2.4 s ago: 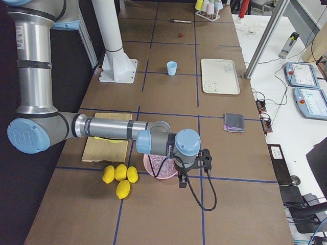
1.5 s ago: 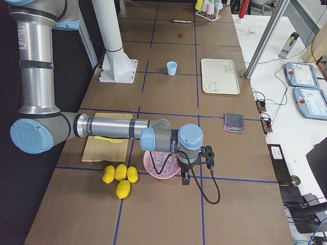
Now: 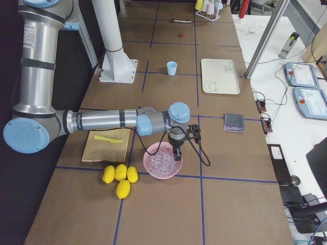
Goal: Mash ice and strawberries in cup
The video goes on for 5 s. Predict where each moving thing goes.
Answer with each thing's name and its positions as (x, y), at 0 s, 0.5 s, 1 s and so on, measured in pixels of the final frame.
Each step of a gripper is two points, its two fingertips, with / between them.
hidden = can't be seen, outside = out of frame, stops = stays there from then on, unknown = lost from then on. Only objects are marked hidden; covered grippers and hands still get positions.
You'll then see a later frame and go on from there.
robot's right gripper: (174, 145)/(176, 159) (172, 145)/(175, 157) (170, 148)/(173, 158) (169, 150)/(171, 159) (168, 150)/(170, 159) (168, 150)/(170, 159) (167, 151)/(169, 161) stops

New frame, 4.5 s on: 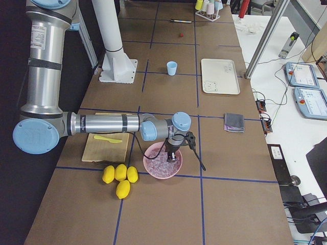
clear ice cube: (172, 161) (171, 159) (176, 144) (185, 119) (191, 94) (185, 69) (180, 66) (175, 62) (174, 62) hidden hidden
robot's right gripper: (167, 152)/(168, 161) (167, 154)/(168, 159) (168, 149)/(169, 154) (177, 126)/(178, 130) (189, 91)/(190, 95) (183, 66)/(183, 69) (176, 58)/(176, 60) (174, 59)/(174, 61) (173, 60)/(173, 62) (173, 59)/(173, 62) (173, 57)/(173, 63)

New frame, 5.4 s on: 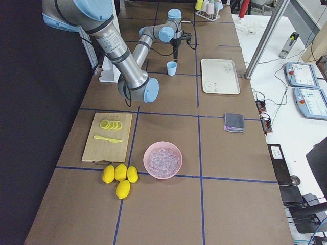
robot's right gripper: (177, 53)/(176, 61) (181, 64)/(180, 73) (181, 87)/(182, 98) (176, 119)/(177, 133) (170, 142)/(171, 157) (168, 153)/(168, 167) (166, 158)/(167, 169) (165, 159)/(166, 170) (164, 160)/(165, 170) stops

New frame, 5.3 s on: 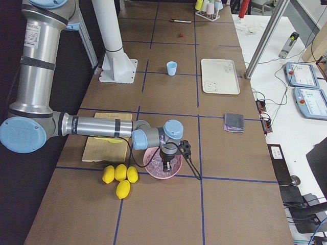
clear ice cube: (167, 170) (168, 169) (172, 160) (185, 135) (196, 110) (187, 91) (178, 71) (174, 64) (173, 64) hidden hidden
robot's right gripper: (164, 162)/(165, 170) (165, 163)/(166, 169) (166, 162)/(166, 166) (175, 145)/(176, 149) (194, 104)/(195, 108) (187, 71)/(187, 74) (177, 61)/(177, 63) (173, 62)/(173, 64) (173, 62)/(173, 64) (173, 60)/(173, 64) (175, 55)/(175, 63)

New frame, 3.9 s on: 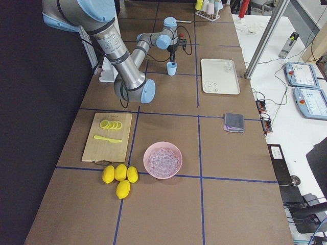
robot's right gripper: (173, 62)/(173, 64) (173, 61)/(173, 64) (174, 57)/(174, 64) (178, 56)/(177, 64) (179, 70)/(178, 80) (182, 88)/(181, 98) (180, 102)/(182, 114) (175, 122)/(178, 136) (170, 141)/(173, 155) (166, 147)/(168, 161) (159, 152)/(161, 164)

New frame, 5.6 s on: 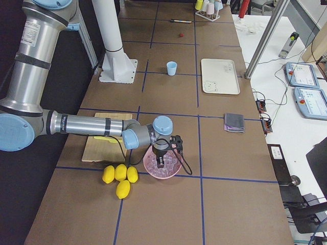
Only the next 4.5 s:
clear ice cube: (160, 166) (160, 166) (160, 166) (160, 165) (167, 154) (174, 135) (177, 101) (180, 68) (177, 66) (174, 64)
robot's right gripper: (158, 155)/(159, 166) (157, 157)/(159, 166) (157, 157)/(158, 166) (157, 160)/(158, 164) (161, 152)/(162, 156) (176, 132)/(177, 135) (186, 91)/(187, 94) (179, 65)/(179, 67) (174, 61)/(174, 63) (173, 62)/(173, 64)

